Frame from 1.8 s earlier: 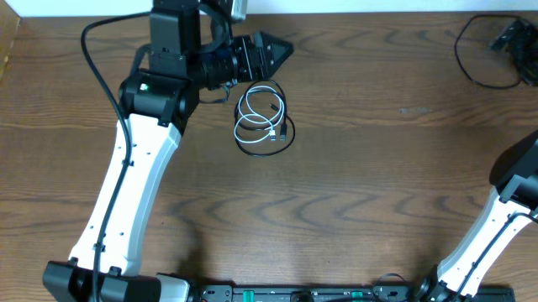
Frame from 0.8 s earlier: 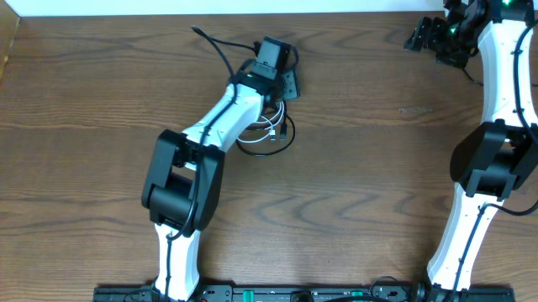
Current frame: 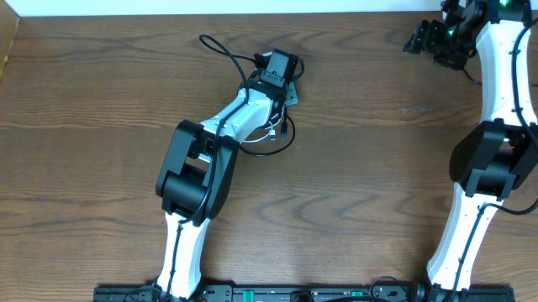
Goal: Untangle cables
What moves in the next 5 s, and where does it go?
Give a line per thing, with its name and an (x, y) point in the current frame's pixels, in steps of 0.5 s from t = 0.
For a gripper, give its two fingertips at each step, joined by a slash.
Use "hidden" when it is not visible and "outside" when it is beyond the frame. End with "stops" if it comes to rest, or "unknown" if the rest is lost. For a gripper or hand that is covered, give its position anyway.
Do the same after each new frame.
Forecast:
white cable: (259, 115) (255, 110) (286, 120) (318, 129) (330, 133) (330, 133) (331, 129) (332, 121) (333, 125) (335, 130) (335, 130)
black cable: (264, 120) (261, 117) (282, 126) (303, 135) (312, 139) (312, 139) (312, 138) (311, 137) (312, 133) stops
robot's left gripper: (273, 94)/(286, 91) (278, 95)/(281, 95) (302, 74)/(304, 74) (306, 52)/(307, 52) (298, 58)/(300, 58) (267, 58)/(275, 58) (261, 57)/(270, 56) (260, 56)/(269, 56) (248, 55)/(273, 54) (256, 80)/(285, 78) (310, 126)/(337, 123)
robot's right gripper: (406, 48)/(433, 59) (406, 48)/(433, 59) (402, 48)/(427, 58) (359, 47)/(380, 53) (354, 71)/(376, 79) (328, 107)/(351, 106) (318, 115)/(337, 110) (330, 104)/(330, 104) (358, 16)/(358, 16) (386, 20)/(418, 23) (399, 26)/(439, 36)

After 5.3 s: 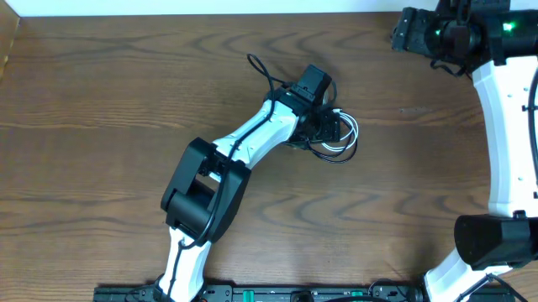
white cable: (335, 130) (335, 130) (335, 130) (335, 130) (336, 130) (332, 117) (321, 94) (309, 76) (298, 58) (308, 57) (347, 62)
black cable: (313, 128) (313, 128) (313, 128) (313, 128) (313, 128) (308, 123) (301, 115) stops
robot's left gripper: (316, 139)/(342, 137) (313, 131)/(338, 127) (323, 133)/(342, 130) (322, 121)/(340, 117) (330, 121)/(331, 120) (325, 71)/(327, 71) (323, 29)/(325, 29) outside outside outside outside
robot's right gripper: (394, 33)/(433, 43) (394, 34)/(433, 43) (393, 37)/(433, 47) (393, 39)/(433, 49) (393, 39)/(433, 49) (395, 35)/(434, 45) (386, 48)/(420, 57) (355, 81)/(384, 74) (337, 70)/(349, 49) (305, 75)/(307, 45) (300, 48)/(300, 48)

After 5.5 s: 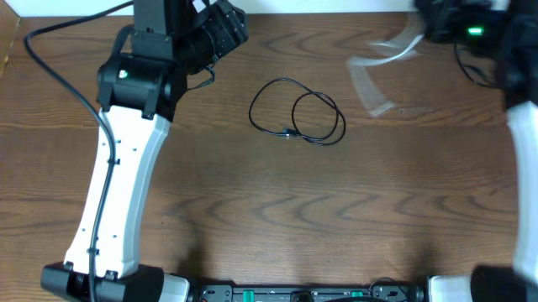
white cable: (387, 67) (483, 103) (503, 114) (504, 119) stops
black cable: (301, 115) (301, 115) (301, 115) (301, 115) (301, 115) (301, 115) (301, 115) (298, 115) (289, 108) (325, 89) (438, 113)
robot's left gripper: (218, 34)/(245, 16) (219, 40)/(248, 21) (219, 43)/(248, 24) (218, 46)/(248, 28) (236, 68)/(270, 57) (213, 75)/(246, 65) (198, 79)/(230, 67) stops
robot's right gripper: outside outside outside outside (454, 58)/(489, 76) (366, 93)/(385, 96) (343, 116)/(355, 117) (326, 122)/(337, 124) (321, 121)/(321, 121) (358, 38)/(358, 38) outside

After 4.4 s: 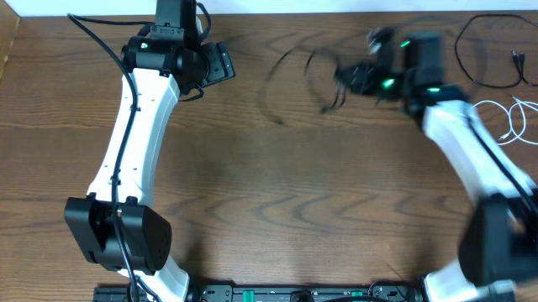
black cable: (303, 84) (416, 108) (529, 133) (510, 125) stops
robot's left gripper: (198, 78)/(230, 67) (197, 78)/(230, 67) (200, 76)/(233, 65) (212, 65)/(245, 60) (230, 43)/(271, 50) (230, 45)/(271, 52) (230, 44)/(271, 52) (230, 45)/(271, 52) (230, 45)/(271, 52) (230, 45)/(271, 52) (213, 60)/(254, 66)
robot's right gripper: (340, 65)/(340, 65) outside outside outside (471, 56)/(524, 65) (463, 96)/(519, 106) (434, 127)/(490, 125) (419, 159)/(474, 157) (403, 169)/(450, 166) stops

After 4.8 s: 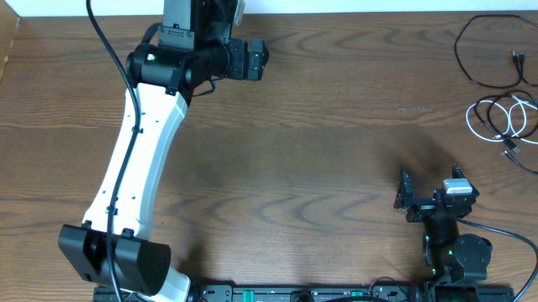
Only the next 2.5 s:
robot's left gripper: (226, 48)/(267, 55) (194, 97)/(235, 101) (166, 147)/(211, 156) (162, 167)/(206, 174) stops

